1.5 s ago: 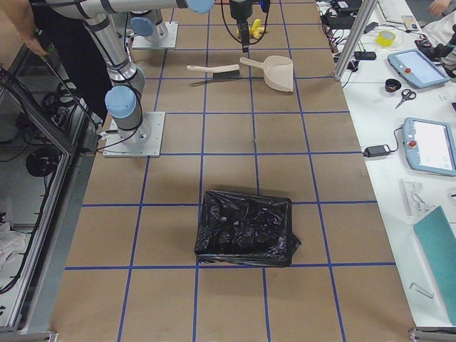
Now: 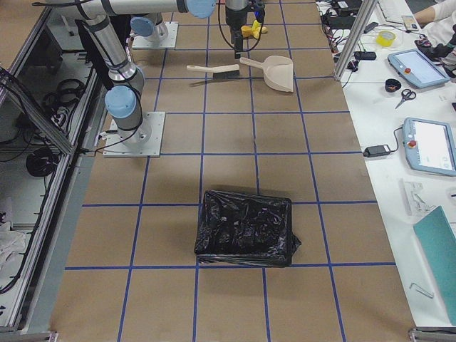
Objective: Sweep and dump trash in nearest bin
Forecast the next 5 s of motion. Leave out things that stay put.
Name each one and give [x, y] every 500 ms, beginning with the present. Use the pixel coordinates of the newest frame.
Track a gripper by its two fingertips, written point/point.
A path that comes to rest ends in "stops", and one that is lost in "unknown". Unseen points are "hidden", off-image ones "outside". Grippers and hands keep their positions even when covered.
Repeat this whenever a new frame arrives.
robot's left gripper: outside outside outside outside outside [266, 13]/[269, 20] [268, 39]/[271, 48] [259, 59]/[259, 69] [254, 63]/[254, 72] [254, 65]/[254, 69] [258, 60]/[257, 64]
robot's right gripper: [234, 43]/[238, 57] [229, 40]/[233, 54] [216, 41]/[222, 54] [206, 49]/[212, 61] [201, 53]/[207, 63] [197, 60]/[202, 70] [195, 63]/[200, 72] [194, 64]/[199, 74] [194, 67]/[198, 74] stops

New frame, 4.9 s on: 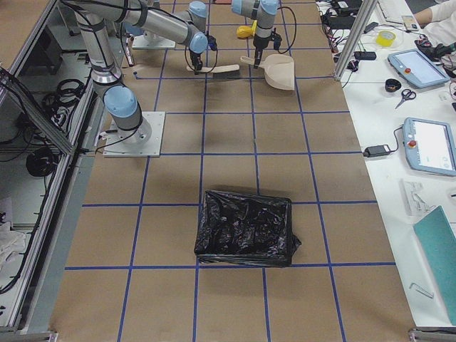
beige hand brush with dark bristles: [217, 71] [219, 69] [220, 67] [223, 65] [229, 63] [230, 62] [235, 58] [242, 54] [247, 49] [250, 43] [247, 40]
beige dustpan: [276, 71] [279, 54] [283, 38] [279, 22] [267, 6] [258, 6] [255, 8] [255, 10] stops
robot's left gripper: [256, 64]/[255, 67] [265, 47]/[264, 50] [267, 25]/[264, 27] [265, 3]/[261, 4] outside outside outside outside stops
robot's right gripper: [194, 69]/[196, 75] [195, 70]/[196, 73] [197, 68]/[198, 71] [201, 61]/[201, 65] [206, 56]/[205, 60] [207, 53]/[206, 58] [210, 49]/[209, 54] [221, 39]/[218, 44] [228, 34]/[226, 38] [233, 28]/[231, 31] [229, 27]/[227, 30]

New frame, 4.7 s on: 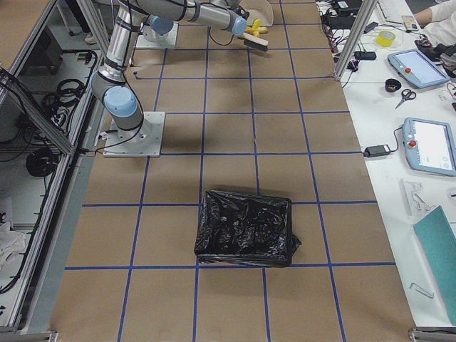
beige hand brush with dark bristles: [251, 41] [244, 39] [238, 37] [241, 35] [246, 32] [251, 29] [251, 24] [249, 20] [250, 18] [257, 23] [264, 28]
orange-yellow potato-shaped lump: [244, 31] [244, 31] [244, 31] [246, 28] [247, 25] [249, 22] hidden hidden hidden hidden hidden
robot's right gripper: [232, 27]/[230, 31] [226, 26]/[223, 29] [219, 24]/[216, 27] [217, 24]/[214, 27] [227, 23]/[225, 26] [233, 25]/[232, 28] [235, 19]/[234, 22] [230, 11]/[228, 15] [225, 1]/[224, 5] [234, 13]/[233, 16] [246, 22]/[244, 25]

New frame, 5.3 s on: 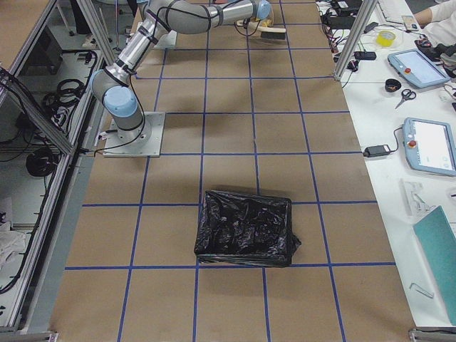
beige hand brush with dark bristles: [268, 31] [269, 31] [266, 27] [259, 20] [258, 18] [265, 22] [269, 28] [257, 36] [246, 46] [235, 57] [228, 62]
robot's right gripper: [246, 25]/[245, 28] [248, 26]/[247, 30] [245, 24]/[245, 28] [235, 17]/[234, 20] [235, 12]/[234, 16] [246, 17]/[245, 21] [247, 21]/[246, 25] [235, 31]/[235, 36] [221, 36]/[220, 41] [211, 48]/[209, 52] [202, 55]/[201, 59]

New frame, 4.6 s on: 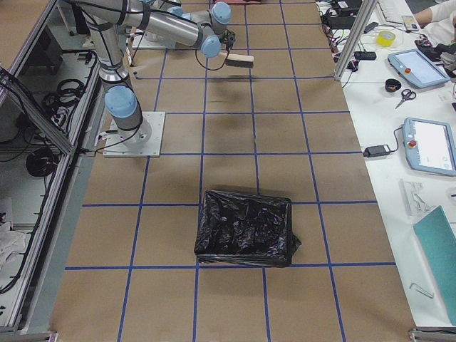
beige hand brush with dark bristles: [233, 59] [227, 62] [223, 65] [223, 67] [224, 69] [223, 69] stops
beige dustpan: hidden hidden hidden hidden hidden hidden hidden [296, 5] [294, 25] [291, 43] [286, 57]
robot's left gripper: outside outside outside outside outside outside outside outside [273, 22]/[273, 25] [270, 39]/[270, 41] [264, 52]/[264, 55]
robot's right gripper: [210, 49]/[208, 54] [201, 55]/[200, 60] [199, 58]/[198, 63] [200, 62]/[199, 67] [200, 61]/[199, 66] [200, 61]/[199, 66] [199, 62]/[198, 66] [199, 63]/[198, 67] [199, 64]/[198, 69] [199, 63]/[198, 70] [202, 61]/[201, 71]

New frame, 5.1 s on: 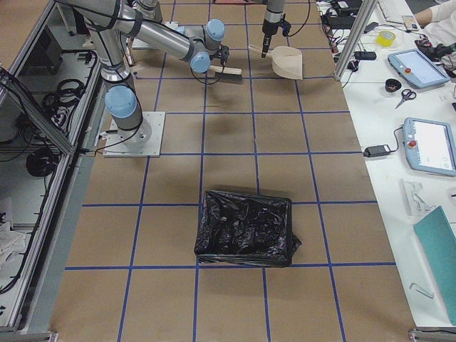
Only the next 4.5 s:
beige dustpan: [284, 61] [280, 66] [279, 70] [277, 72] stops
robot's left gripper: [263, 54]/[262, 58] [259, 59]/[259, 62] [258, 62]/[258, 65] [256, 66]/[256, 69] [255, 66]/[255, 70] [257, 53]/[260, 63] [248, 29]/[250, 39] [225, 6]/[226, 15] outside/[228, 7] outside
robot's right gripper: [203, 61]/[202, 72] [209, 63]/[208, 76] [214, 61]/[216, 74] [225, 59]/[229, 73] [236, 50]/[239, 64] [236, 44]/[240, 58] stops

